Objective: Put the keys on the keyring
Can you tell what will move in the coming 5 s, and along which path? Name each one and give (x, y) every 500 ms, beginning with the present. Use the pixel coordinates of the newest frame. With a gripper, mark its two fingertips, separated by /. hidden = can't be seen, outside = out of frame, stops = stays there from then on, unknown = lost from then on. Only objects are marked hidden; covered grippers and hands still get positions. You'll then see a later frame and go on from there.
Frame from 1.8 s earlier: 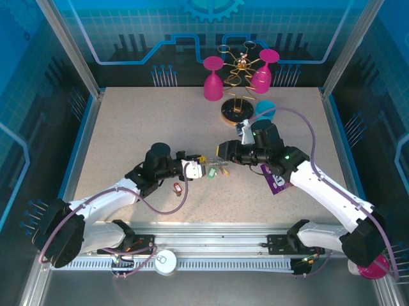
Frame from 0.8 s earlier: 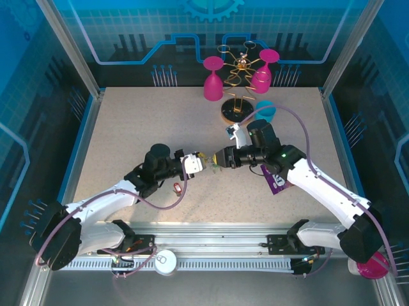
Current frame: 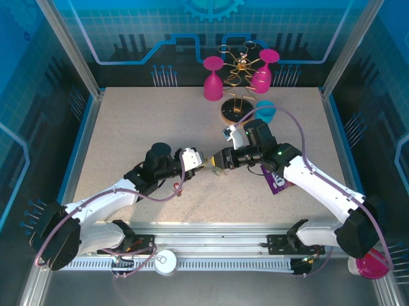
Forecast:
metal keyring with tagged keys: (216, 165) (216, 167) (217, 168) (216, 168) (215, 169) (215, 169) (215, 169) (215, 169) (214, 168) (214, 171) (211, 175)
robot's left gripper: (206, 159)/(206, 161) (206, 160)/(207, 161) (206, 160)/(206, 161) (205, 161)/(206, 162) (205, 161)/(205, 162) (205, 161)/(205, 162) (204, 161)/(205, 162) (204, 160)/(205, 161) (204, 160)/(204, 161) (205, 161)/(207, 168) (193, 150)/(196, 157)

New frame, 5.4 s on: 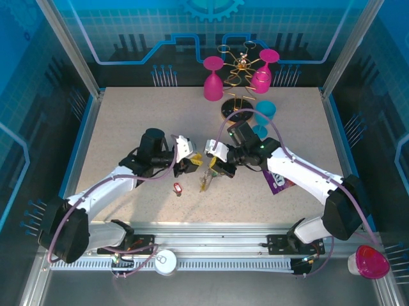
robot's left gripper: (201, 158)/(203, 163) (205, 165)/(206, 169) (205, 167)/(206, 170) (205, 170)/(205, 170) (206, 170)/(206, 171) (206, 169)/(206, 170) (206, 169)/(206, 169) (206, 171)/(206, 173) (205, 174)/(205, 174) (207, 173)/(207, 174) (209, 170)/(209, 170)
robot's right gripper: (211, 167)/(211, 166) (210, 169)/(210, 168) (209, 170)/(209, 169) (208, 171)/(208, 170) (216, 177)/(218, 170) (211, 169)/(212, 165) (209, 169)/(209, 169) (207, 170)/(207, 169) (207, 173)/(207, 173) (217, 173)/(218, 168) (212, 170)/(213, 166)

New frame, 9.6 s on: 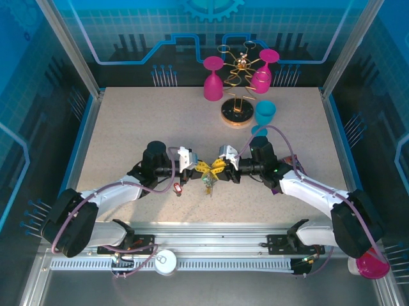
metal keyring with tagged keys: (209, 182) (209, 183) (208, 183) (207, 185) (199, 172) (192, 159) (187, 150) stops
key with red tag: (178, 189) (178, 189) (178, 189) (178, 189) (178, 189) (178, 189) (178, 189) hidden hidden (194, 194) (210, 193)
robot's left gripper: (209, 169)/(209, 169) (209, 169)/(209, 170) (208, 170)/(208, 172) (207, 174)/(207, 175) (203, 166)/(203, 166) (187, 147)/(187, 147) (177, 139)/(177, 139) stops
robot's right gripper: (212, 172)/(213, 167) (211, 171)/(211, 170) (210, 172)/(210, 171) (209, 175)/(209, 175) (224, 163)/(229, 154) (216, 166)/(221, 160) (189, 187)/(195, 181) (173, 191)/(181, 184) (178, 193)/(180, 190) (200, 193)/(201, 193) (212, 191)/(219, 187)

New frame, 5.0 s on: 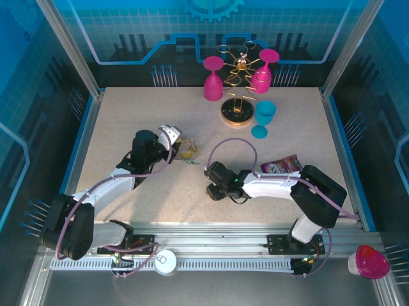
metal keyring with tagged keys: (189, 150) (188, 150) (188, 150) (188, 150) (189, 151) (189, 152) (195, 159) (199, 166) (201, 171) stops
key with red tag: (210, 193) (210, 192) (211, 192) (211, 191) (212, 189) (213, 186) (221, 188) (227, 192) (226, 194) stops
robot's left gripper: (179, 139)/(180, 139) (180, 139)/(180, 139) (180, 139)/(180, 139) (180, 139)/(180, 139) (180, 139)/(180, 139) (180, 140)/(181, 140) (194, 155)/(195, 155) (201, 160)/(201, 160) (201, 164)/(201, 164) stops
robot's right gripper: (212, 191)/(219, 187) (216, 192)/(222, 189) (214, 189)/(219, 186) (216, 189)/(219, 187) (218, 190)/(220, 188) (218, 184)/(219, 184) (229, 177)/(229, 177) (232, 192)/(232, 191) stops

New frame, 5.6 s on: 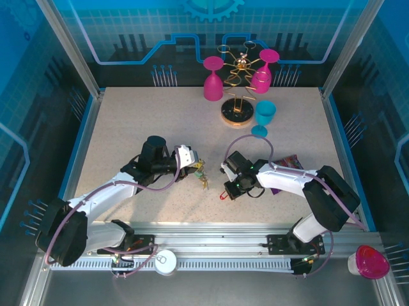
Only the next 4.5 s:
metal keyring with tagged keys: (201, 173) (204, 176) (206, 180) (208, 183) stops
key with red tag: (226, 195) (221, 191) (217, 186) (214, 183) stops
robot's left gripper: (201, 164)/(201, 164) (201, 164)/(201, 165) (206, 170)/(206, 170) (208, 174)/(208, 174) stops
robot's right gripper: (230, 192)/(231, 192) (229, 187)/(230, 187) (223, 179)/(223, 178) (217, 178)/(217, 177) (216, 179)/(216, 179) (215, 180)/(215, 179) (214, 179)/(214, 178) (214, 177)/(214, 177) (214, 176)/(215, 176) (220, 175)/(225, 166)

